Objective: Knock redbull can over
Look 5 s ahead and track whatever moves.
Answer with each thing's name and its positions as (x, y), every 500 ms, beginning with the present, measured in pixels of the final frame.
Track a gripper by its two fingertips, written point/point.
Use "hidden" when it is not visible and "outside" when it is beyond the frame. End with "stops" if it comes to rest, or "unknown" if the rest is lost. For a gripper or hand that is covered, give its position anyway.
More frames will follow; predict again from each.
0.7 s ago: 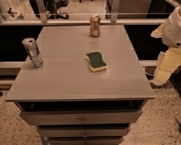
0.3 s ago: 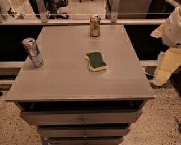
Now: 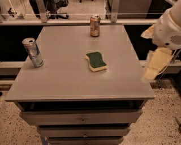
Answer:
blue and silver Red Bull can: (33, 53) (33, 53) (33, 53) (33, 53) (33, 53) (33, 53) (33, 53) (33, 53) (34, 52) (39, 47) (49, 37)
robot gripper with yellow fingers: (145, 80)/(142, 35) (98, 69)/(101, 31) (81, 65)/(86, 30) (72, 64)/(77, 30) (56, 63)/(63, 30) (39, 62)/(48, 30) (29, 65)/(39, 34) (22, 68)/(32, 39) (24, 62)/(31, 43) (31, 52)/(36, 42) (43, 43)/(47, 33)

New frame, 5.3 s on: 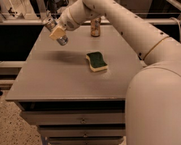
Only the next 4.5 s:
blue and silver Red Bull can: (55, 31) (63, 36) (66, 40) (66, 43) (65, 45) (64, 46) (64, 48) stops
robot gripper with yellow fingers: (51, 37)/(54, 29) (61, 43)/(62, 35) (64, 48)/(66, 39) (65, 51)/(66, 41) (64, 53)/(65, 42) (65, 54)/(65, 37) (65, 55)/(65, 33) (66, 56)/(66, 30) (69, 54)/(71, 27) (78, 50)/(84, 23)

